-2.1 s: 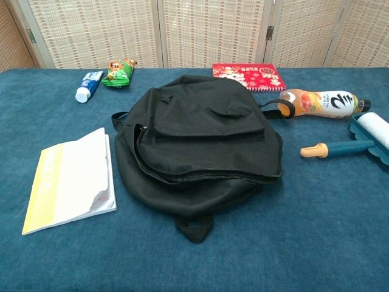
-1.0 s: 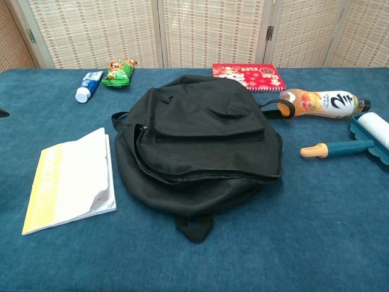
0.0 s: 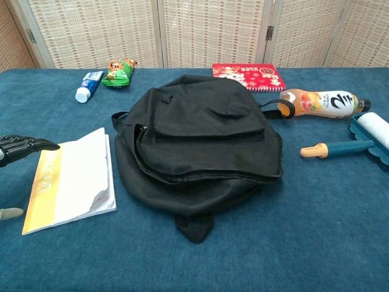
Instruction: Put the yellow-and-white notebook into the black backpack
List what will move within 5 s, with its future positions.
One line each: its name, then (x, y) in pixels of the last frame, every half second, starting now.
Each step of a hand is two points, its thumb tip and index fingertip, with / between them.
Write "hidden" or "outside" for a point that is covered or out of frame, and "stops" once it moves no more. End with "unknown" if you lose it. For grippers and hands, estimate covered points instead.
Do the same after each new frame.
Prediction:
yellow-and-white notebook: (73, 181) (73, 181) (75, 179) (78, 178) (84, 168) (87, 165) (88, 162) (90, 158) (83, 153) (64, 137) (51, 116)
left robot hand: (23, 212)/(60, 147) (26, 212)/(64, 151) (33, 212)/(68, 151) (38, 210)/(72, 153) (49, 188)/(76, 149) (55, 182)/(83, 145) (60, 177)/(78, 155) (64, 174)/(70, 162) (57, 161)/(57, 151) (28, 123)/(29, 118) (13, 95)/(11, 91)
right robot hand: outside outside outside outside outside outside outside outside outside (388, 128)/(386, 79) (291, 166)/(260, 123)

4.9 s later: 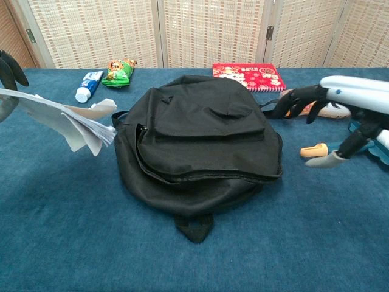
yellow-and-white notebook: (52, 118) (47, 107) (50, 103) (75, 93) (114, 88) (162, 118) (168, 139) (161, 139) (153, 129) (155, 122) (160, 122)
black backpack: (198, 149) (197, 149) (194, 150) (185, 141) (170, 131) (160, 124) (156, 121) (155, 120) stops
left robot hand: (15, 97)/(13, 94) (5, 83)/(3, 79) (4, 80)/(1, 75) (33, 68)/(30, 61) (74, 65)/(70, 56) (121, 99)/(121, 93) (135, 134)/(135, 126) (134, 143)/(131, 136) (129, 133)/(125, 129) (130, 127)/(126, 122) (136, 129)/(132, 125)
right robot hand: (306, 164)/(272, 117) (235, 176)/(209, 143) (211, 145)/(193, 134) (179, 92)/(168, 83) (156, 57)/(149, 49) (146, 43)/(139, 36) (140, 37)/(134, 30) (137, 33)/(131, 26) (136, 30)/(130, 23) (136, 28)/(130, 21) (136, 27)/(130, 20)

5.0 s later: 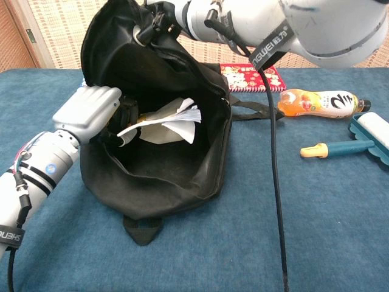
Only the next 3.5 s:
yellow-and-white notebook: (160, 122) (160, 120) (160, 129) (162, 134) (161, 137) (160, 141) hidden hidden
black backpack: (154, 117) (154, 117) (155, 117) (156, 119) (157, 125) (160, 145) (163, 150) (163, 150)
left robot hand: (136, 129)/(132, 125) (133, 145)/(134, 116) (131, 146)/(137, 79) (120, 147)/(129, 69) (79, 137)/(81, 54) (40, 141)/(44, 57) (24, 138)/(27, 57) outside
right robot hand: (136, 27)/(130, 20) (140, 25)/(134, 19) (146, 27)/(140, 20) (153, 30)/(145, 23) (156, 41)/(148, 27) (151, 83)/(139, 33) (184, 61)/(165, 10) (298, 69)/(277, 44)

